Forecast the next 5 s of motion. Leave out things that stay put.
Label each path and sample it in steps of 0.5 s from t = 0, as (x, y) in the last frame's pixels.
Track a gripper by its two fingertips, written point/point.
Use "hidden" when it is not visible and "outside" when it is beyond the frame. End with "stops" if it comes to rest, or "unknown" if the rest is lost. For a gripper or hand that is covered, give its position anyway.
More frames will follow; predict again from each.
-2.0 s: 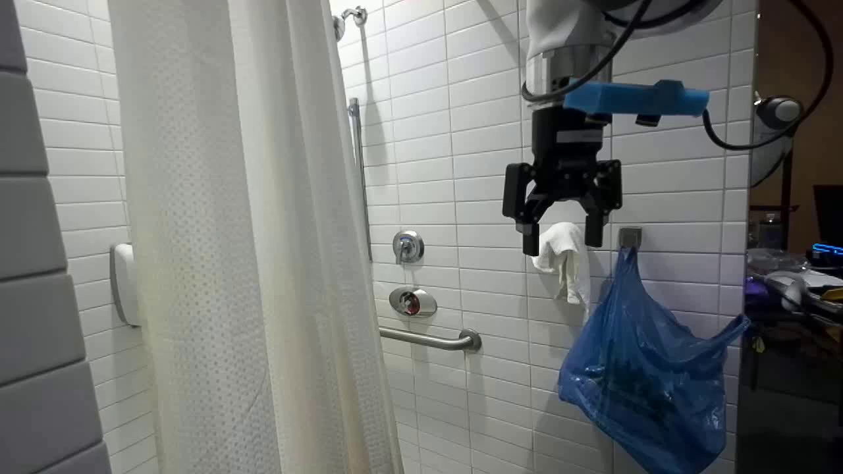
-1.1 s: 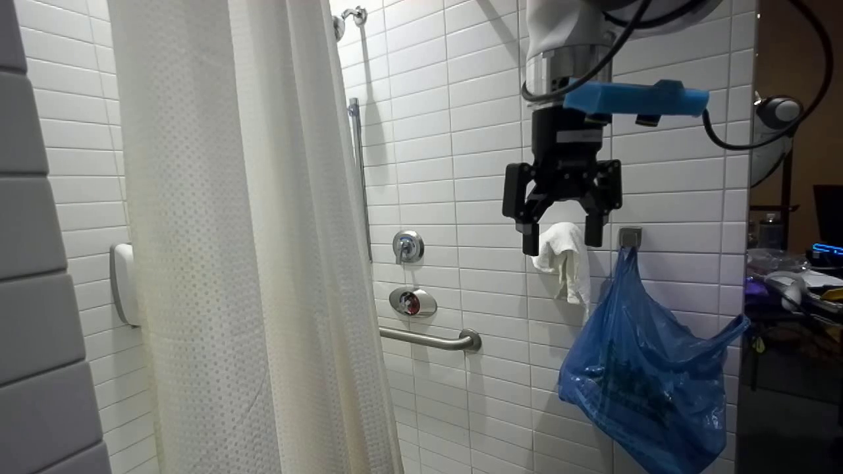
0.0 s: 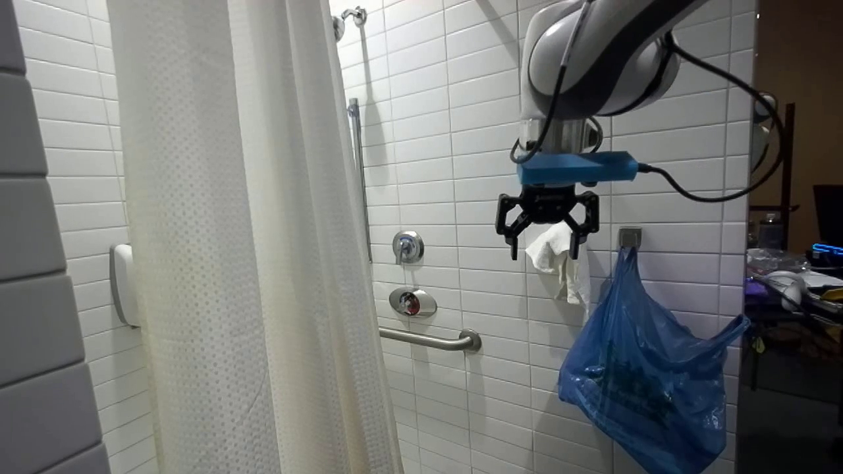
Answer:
gripper: (570, 260)/(516, 261) (567, 273)/(516, 268) (577, 272)/(531, 261) (590, 272)/(552, 258) (599, 274)/(565, 258) (598, 274)/(564, 258) (581, 258)/(560, 235) (579, 260)/(563, 233) (590, 247)/(575, 219) (578, 225)/(563, 197) (571, 219)/(555, 191)

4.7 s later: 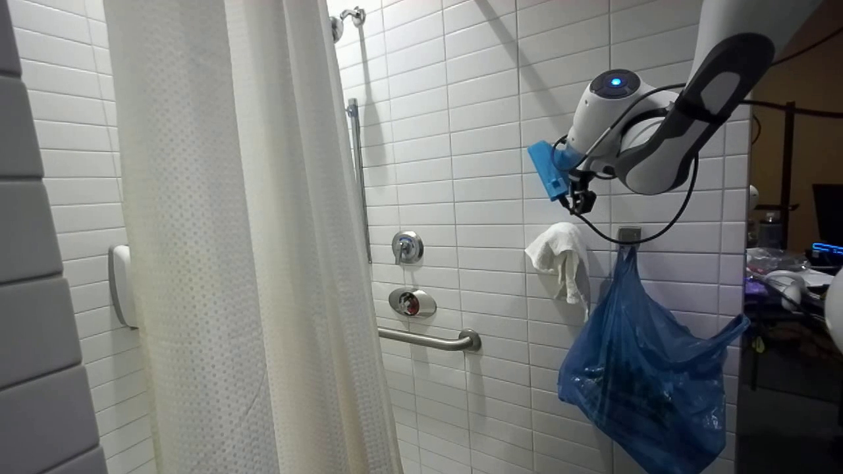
gripper: (574, 212)/(560, 184) (570, 223)/(554, 195) (570, 223)/(554, 195) (562, 223)/(546, 195) (550, 227)/(531, 201) (551, 245)/(531, 219) (560, 256)/(542, 231) (569, 265)/(552, 240) (570, 258)/(555, 234) (568, 227)/(553, 204) (548, 203)/(531, 180)

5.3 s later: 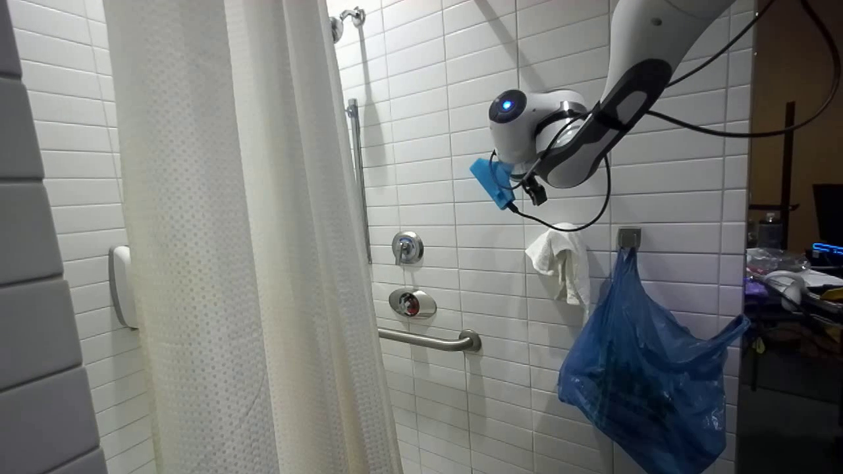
gripper: (537, 201)/(517, 179) (526, 219)/(505, 197) (530, 233)/(507, 211) (530, 233)/(507, 211) (530, 232)/(507, 211) (530, 234)/(508, 212) (532, 245)/(509, 222) (540, 261)/(518, 239) (547, 246)/(534, 222) (545, 232)/(531, 208) (525, 225)/(511, 199)

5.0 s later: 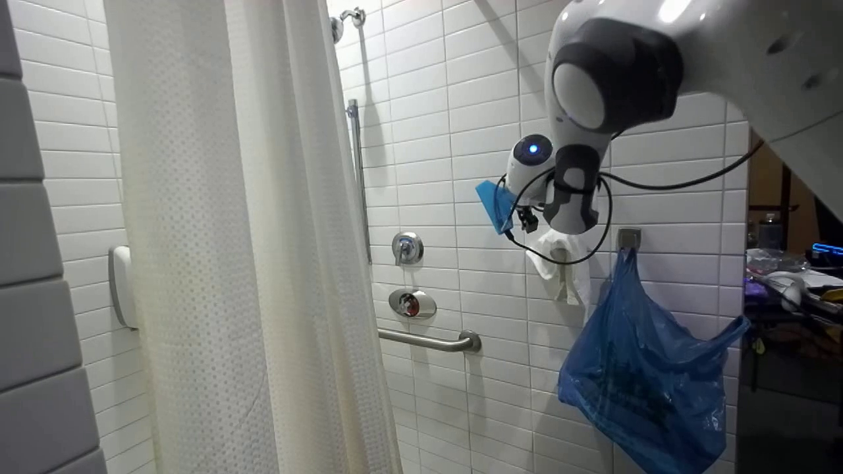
gripper: (525, 225)/(511, 199) (511, 248)/(492, 223) (494, 249)/(474, 223) (520, 289)/(502, 260) (556, 301)/(543, 270) (570, 297)/(561, 263) (586, 292)/(586, 256) (617, 271)/(618, 235) stops

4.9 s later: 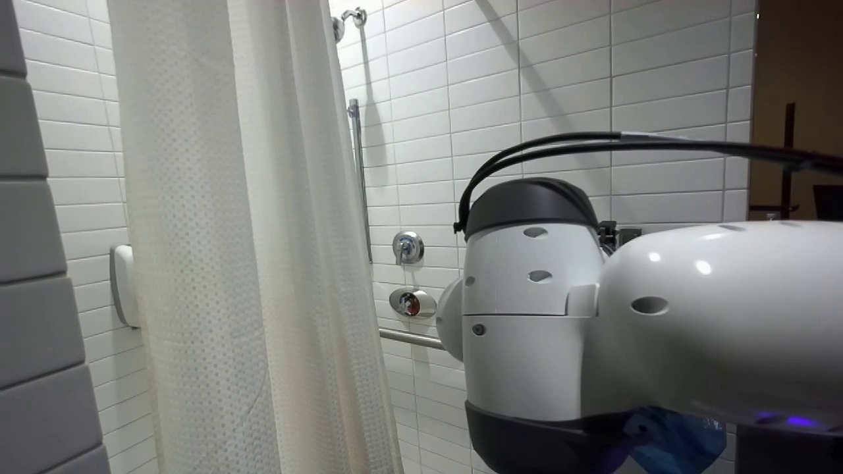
gripper: (614, 270)/(614, 234) (614, 270)/(614, 234) (624, 267)/(624, 230) (624, 250)/(624, 213) (555, 274)/(555, 235) (564, 281)/(564, 241) (617, 285)/(621, 244) (665, 282)/(671, 241) (665, 280)/(672, 239) (660, 271)/(667, 231) (648, 266)/(653, 226)

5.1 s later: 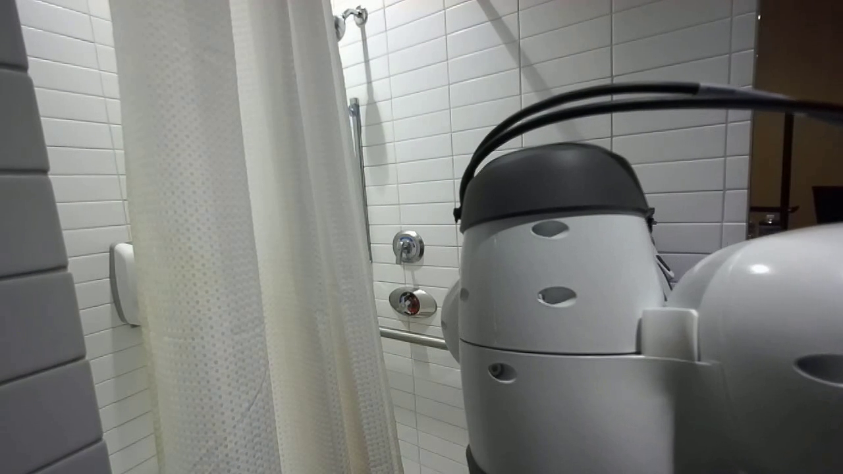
gripper: (645, 266)/(650, 227) (667, 260)/(669, 219) (759, 233)/(767, 187) outside (794, 186)/(809, 134) (655, 227)/(661, 184) (574, 254)/(568, 213) (564, 256)/(550, 216) (580, 264)/(562, 225) (600, 266)/(581, 229) (604, 269)/(584, 232)

